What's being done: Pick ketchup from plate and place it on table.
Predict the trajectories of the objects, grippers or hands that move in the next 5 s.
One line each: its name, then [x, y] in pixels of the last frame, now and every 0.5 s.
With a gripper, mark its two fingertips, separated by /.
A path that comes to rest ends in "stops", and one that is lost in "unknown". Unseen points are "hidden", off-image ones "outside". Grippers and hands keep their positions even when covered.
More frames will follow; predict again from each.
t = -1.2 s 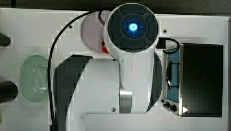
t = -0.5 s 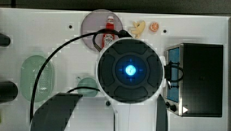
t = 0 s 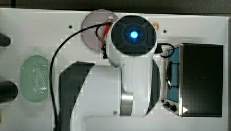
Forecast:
red ketchup bottle: [108, 35] hidden hidden hidden [108, 35] [108, 35] [107, 34] [106, 34] [112, 28] [119, 39] [123, 63]
gripper: [130, 70]/[111, 55] [124, 63]/[106, 53] [118, 52]/[101, 45] [119, 45]/[103, 42] [119, 43]/[104, 41] [115, 46]/[101, 45] [113, 44]/[103, 43] [113, 44]/[102, 43] [119, 44]/[106, 42] [128, 53]/[112, 49] [128, 79]/[116, 75]

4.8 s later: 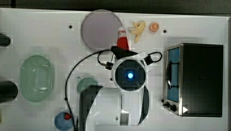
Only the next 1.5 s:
red ketchup bottle: [125, 55] [121, 70] [120, 72] hidden
gripper: [130, 72]/[116, 67] [127, 84]/[116, 80] [127, 83]/[114, 77] [129, 80]/[114, 72]

